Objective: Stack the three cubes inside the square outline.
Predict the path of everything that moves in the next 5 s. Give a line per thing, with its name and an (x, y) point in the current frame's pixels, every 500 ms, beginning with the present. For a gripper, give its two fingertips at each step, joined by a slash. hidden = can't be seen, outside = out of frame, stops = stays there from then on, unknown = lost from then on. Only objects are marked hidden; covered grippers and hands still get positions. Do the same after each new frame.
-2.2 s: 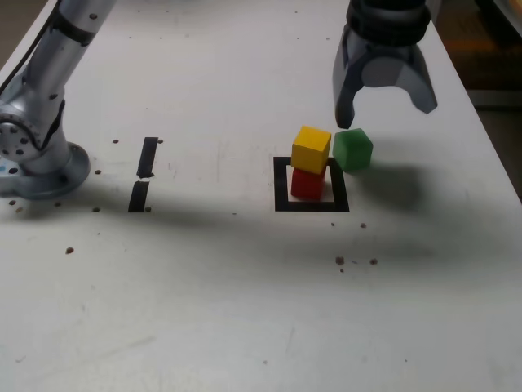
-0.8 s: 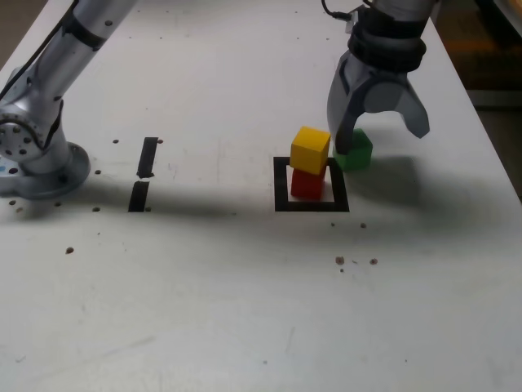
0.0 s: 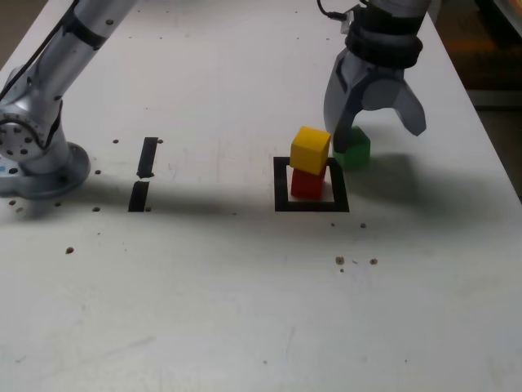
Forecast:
green cube: (352, 149) (353, 150) (353, 150) (353, 150) (353, 150) (353, 150) (360, 148) (368, 154) (379, 165) (413, 148) (439, 102)
gripper: (407, 156)/(345, 149) (418, 145)/(352, 131) (390, 149)/(331, 107) (386, 170)/(349, 116) (390, 142)/(351, 91) (402, 175)/(361, 127) (399, 181)/(358, 135) (397, 191)/(363, 161) (383, 180)/(377, 176) (390, 183)/(390, 183) (461, 113)/(461, 113)

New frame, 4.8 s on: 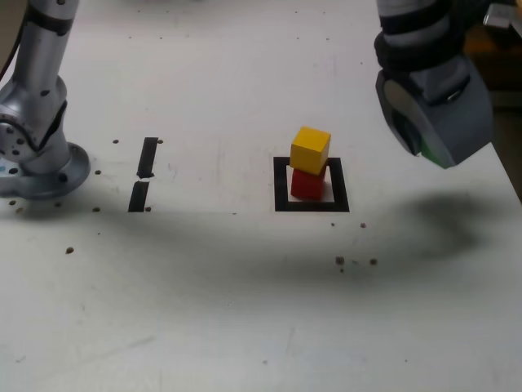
green cube: (434, 137) (447, 49) (369, 24) (320, 64) (301, 98) (316, 113) (313, 116) (309, 122) (300, 154) (300, 200) (312, 204)
gripper: (440, 155)/(440, 155) (452, 55)/(452, 55) (370, 33)/(370, 33) (299, 65)/(299, 65) (291, 109)/(291, 109) (318, 119)/(318, 119) (317, 123)/(317, 123) (331, 135)/(308, 131) (353, 146)/(302, 138) (365, 145)/(300, 136) (319, 150)/(253, 140)

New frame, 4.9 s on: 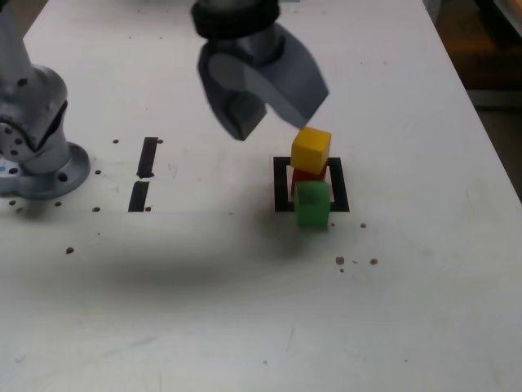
green cube: (312, 204) (312, 204) (312, 204) (312, 204) (312, 204) (313, 204) (314, 204) (316, 206) (320, 211) (277, 190) (259, 128)
gripper: (328, 143)/(263, 133) (319, 176)/(246, 166) (329, 193)/(253, 184) (346, 198)/(271, 187) (348, 218)/(277, 206) (354, 233)/(286, 220) (351, 233)/(287, 221) (336, 235)/(299, 230) (318, 233)/(310, 232) (277, 216)/(269, 216) (239, 156)/(230, 155)

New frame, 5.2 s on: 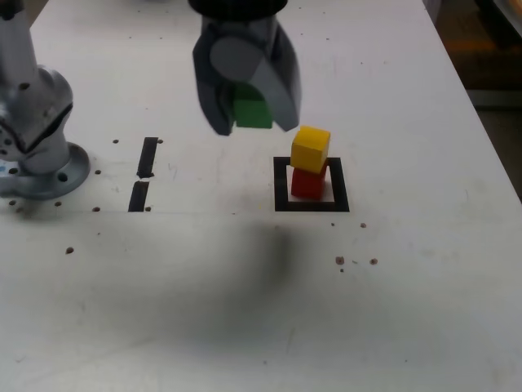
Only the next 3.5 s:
green cube: (252, 103) (276, 108) (301, 114) (308, 120) (312, 125) (315, 127) stops
gripper: (249, 129)/(240, 128) (270, 128)/(262, 126) (301, 136)/(291, 134) (325, 147)/(304, 143) (347, 154)/(300, 145) (360, 159)/(297, 145) (344, 82)/(273, 75) (246, 72)/(178, 64)

